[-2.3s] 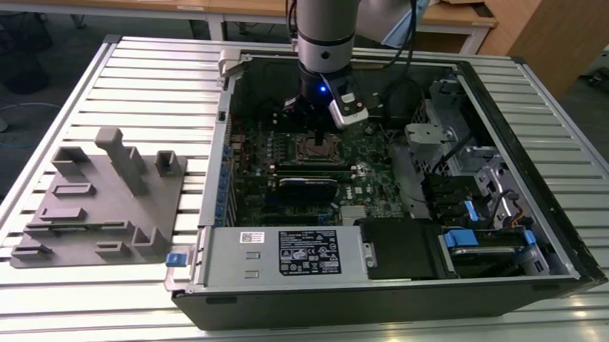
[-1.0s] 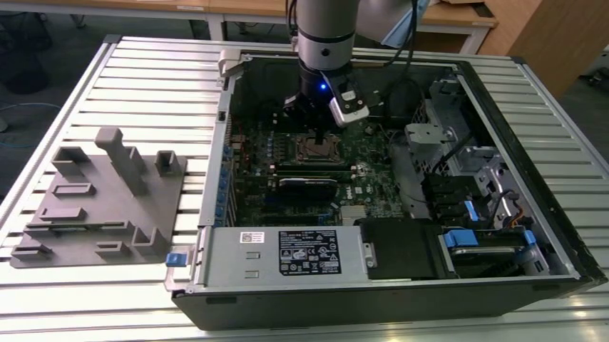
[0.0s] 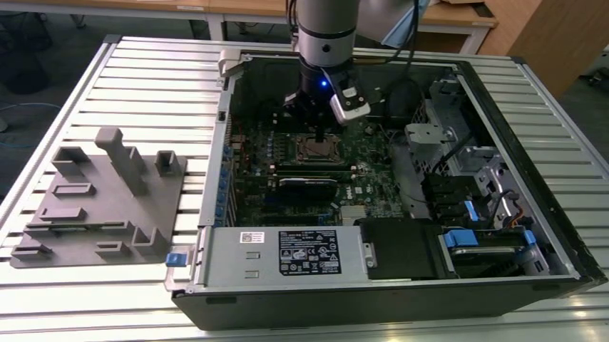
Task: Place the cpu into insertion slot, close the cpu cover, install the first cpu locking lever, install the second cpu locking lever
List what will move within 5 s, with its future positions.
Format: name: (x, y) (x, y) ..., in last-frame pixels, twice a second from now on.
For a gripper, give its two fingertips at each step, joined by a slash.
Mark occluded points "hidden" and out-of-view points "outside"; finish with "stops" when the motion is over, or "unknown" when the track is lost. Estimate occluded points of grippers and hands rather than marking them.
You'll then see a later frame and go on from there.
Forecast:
gripper: (320, 145)/(319, 145) (320, 148)/(320, 148) (321, 152)/(320, 152) (321, 154)/(320, 154) (321, 156)/(321, 156) (321, 157)/(321, 157) (318, 158)/(318, 158) (316, 159)/(316, 159) (315, 162)/(315, 162) stops

